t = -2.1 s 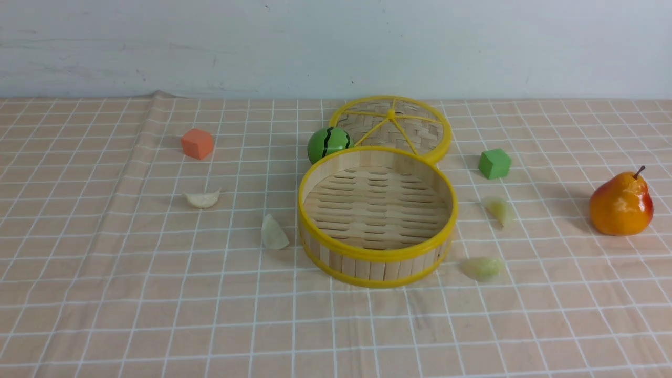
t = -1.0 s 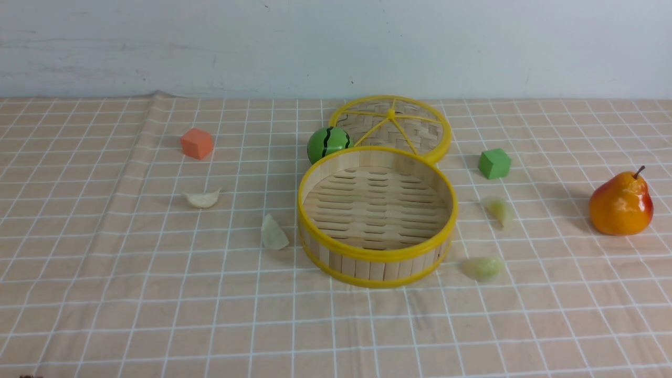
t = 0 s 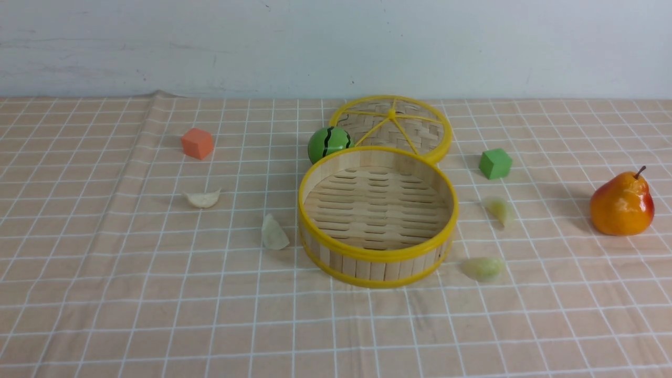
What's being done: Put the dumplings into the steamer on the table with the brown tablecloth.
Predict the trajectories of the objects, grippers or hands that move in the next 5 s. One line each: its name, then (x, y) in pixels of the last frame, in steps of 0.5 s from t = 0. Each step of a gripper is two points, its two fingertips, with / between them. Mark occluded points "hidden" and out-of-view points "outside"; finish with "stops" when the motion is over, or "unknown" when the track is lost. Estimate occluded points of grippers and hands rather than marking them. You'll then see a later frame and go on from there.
white dumpling: (274, 233) (274, 233) (274, 233) (274, 233) (272, 234) (270, 235) (293, 221) (323, 204) (346, 190) stops
robot's left gripper: outside (87, 129)/(93, 127) (141, 156)/(141, 156) (235, 224)/(235, 224) (250, 233)/(283, 230) (272, 233)/(282, 232) (323, 160)/(334, 162) (326, 185)/(351, 195) (211, 150)/(247, 162) (188, 201)/(216, 208) (239, 184)/(258, 187)
robot's right gripper: outside outside outside (615, 284)/(615, 284) (580, 294)/(580, 294) (576, 294)/(576, 294) (572, 284)/(572, 284) (572, 286)/(573, 286) (571, 283)/(571, 283) (568, 284)/(568, 284) (565, 286)/(566, 286)

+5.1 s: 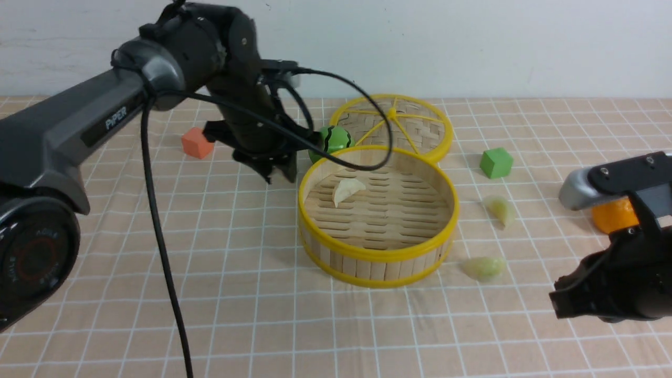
green dumpling: (499, 210) (499, 210) (499, 210) (499, 210) (463, 204) (428, 199) (398, 194) stops
green dumpling: (483, 268) (483, 268) (483, 268) (483, 268) (483, 268) (483, 268) (483, 268) (484, 268) (477, 266) (442, 246) (407, 227)
robot's left gripper: (269, 177)/(289, 179) (326, 227)/(349, 237) (304, 75)/(344, 86) (92, 126)/(109, 130) outside outside outside/(4, 358) outside/(9, 352) stops
robot's right gripper: (560, 291)/(561, 291) (545, 305)/(547, 305) (545, 273)/(558, 271) (495, 198)/(533, 197) (490, 207)/(503, 203) (389, 185)/(401, 176) (412, 181)/(445, 162) (473, 261)/(501, 244) (485, 281)/(495, 269) (399, 177)/(410, 170) (388, 182)/(411, 172)

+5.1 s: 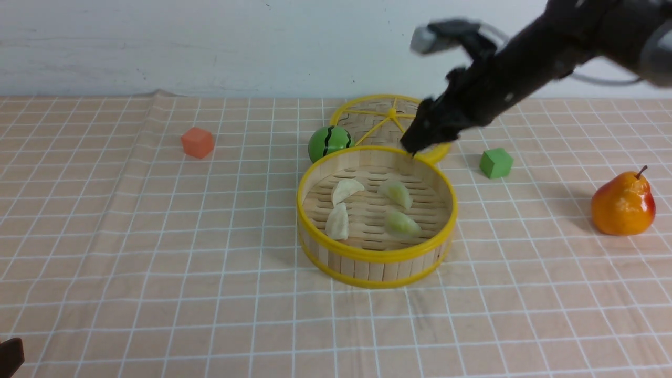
robot's left gripper: outside/(12, 352) outside/(12, 351) outside/(13, 352) outside/(13, 352) outside/(12, 354) outside/(13, 355) outside/(14, 356) outside outside outside outside
robot's right gripper: (404, 148)/(428, 137) outside (650, 202)/(651, 201) outside outside outside outside outside stops

